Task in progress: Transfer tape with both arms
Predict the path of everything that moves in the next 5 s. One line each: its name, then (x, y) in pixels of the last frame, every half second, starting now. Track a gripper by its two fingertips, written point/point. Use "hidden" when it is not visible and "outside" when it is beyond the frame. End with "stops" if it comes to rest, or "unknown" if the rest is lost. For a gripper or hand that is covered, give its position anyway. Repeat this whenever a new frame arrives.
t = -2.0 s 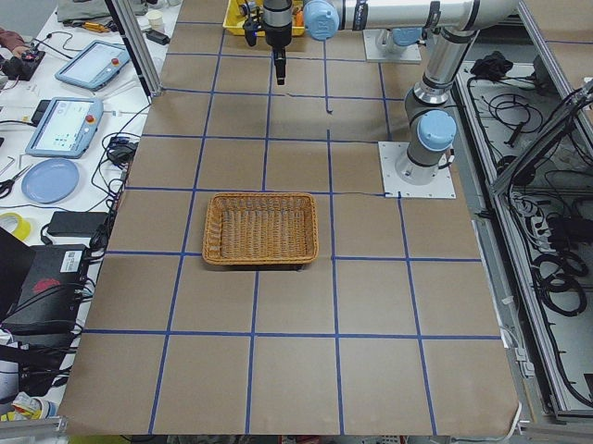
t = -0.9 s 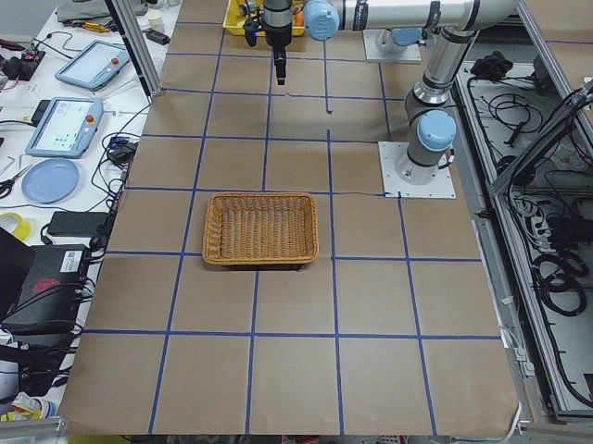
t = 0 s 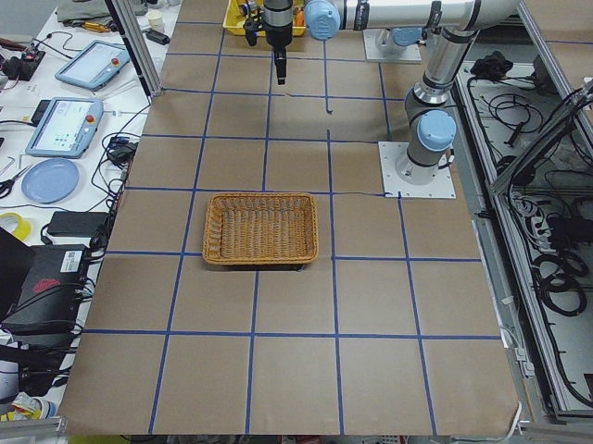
robot's right gripper: outside outside outside outside outside outside (267, 2)/outside (272, 12)/(266, 6) (272, 12)/(270, 10) outside outside

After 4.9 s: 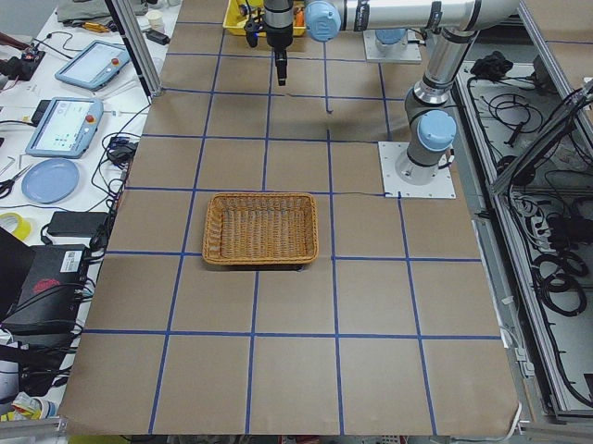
yellow tape roll: hidden hidden (235, 73) (238, 83) (241, 92) stops
robot's left gripper: (282, 86)/(280, 68) (282, 86)/(281, 68) (282, 86)/(280, 68) (282, 86)/(280, 68) (283, 86)/(281, 67) (282, 87)/(280, 68) (274, 90)/(272, 71) (244, 93)/(242, 73) (230, 94)/(229, 73) (232, 104)/(231, 85) (238, 106)/(238, 88)
robot's right gripper: outside (242, 25)/(241, 22) (236, 61)/(236, 58) (240, 85)/(239, 82) (240, 89)/(239, 82) (238, 70)/(236, 56) (246, 21)/(245, 8) outside outside outside outside

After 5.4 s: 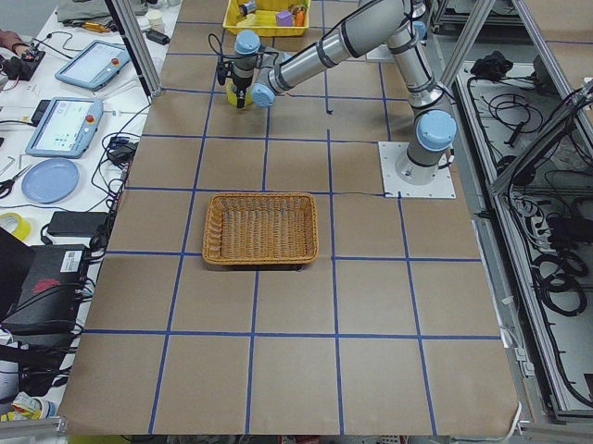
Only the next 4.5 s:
yellow tape roll: (241, 92) (238, 88) (237, 99) (240, 148) (245, 190) (257, 212) (266, 229) stops
robot's left gripper: (240, 108)/(240, 91) (242, 103)/(242, 98) (232, 101)/(232, 96) (223, 148)/(224, 143) (248, 214)/(249, 209) (261, 231)/(260, 225) (259, 233)/(259, 216) (262, 180)/(257, 155) (260, 91)/(262, 71) (267, 75)/(271, 56)

